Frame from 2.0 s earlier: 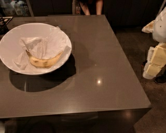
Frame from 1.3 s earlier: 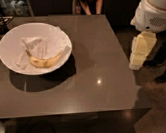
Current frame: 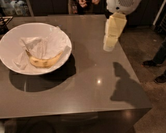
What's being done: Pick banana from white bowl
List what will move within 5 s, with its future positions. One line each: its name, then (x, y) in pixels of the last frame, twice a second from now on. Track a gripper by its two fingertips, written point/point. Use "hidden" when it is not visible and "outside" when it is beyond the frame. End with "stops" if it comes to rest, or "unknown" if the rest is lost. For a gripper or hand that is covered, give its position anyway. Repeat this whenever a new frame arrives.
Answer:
robot gripper: (109, 48)/(108, 50) (96, 43)/(95, 45) (92, 42)/(91, 44) (75, 44)/(75, 45) (59, 46)/(60, 46) (53, 52)/(54, 51) (48, 58)/(49, 55) (49, 59)/(50, 54) (48, 59)/(49, 54) (47, 58)/(48, 53) (47, 59)/(48, 53)

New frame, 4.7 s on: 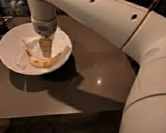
yellow banana: (44, 62) (44, 62) (44, 62) (44, 62) (44, 62) (44, 62) (44, 62) (44, 61) (43, 60) (43, 58) (44, 56)
robot gripper: (47, 58)/(48, 52) (47, 60)/(48, 53) (46, 62)/(47, 54) (46, 64)/(47, 55) (44, 65)/(45, 56) (43, 68)/(44, 57) (42, 68)/(44, 57) (47, 69)/(48, 57) (47, 66)/(48, 58) (47, 64)/(48, 58) (47, 63)/(48, 57)

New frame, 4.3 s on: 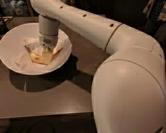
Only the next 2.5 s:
yellow banana: (43, 58) (44, 57) (44, 55) (44, 54) (43, 56) (42, 58)
robot gripper: (47, 64)/(48, 58) (47, 63)/(48, 57) (47, 63)/(48, 56) (47, 63)/(48, 56) (48, 67)/(49, 59) (48, 69)/(50, 60)

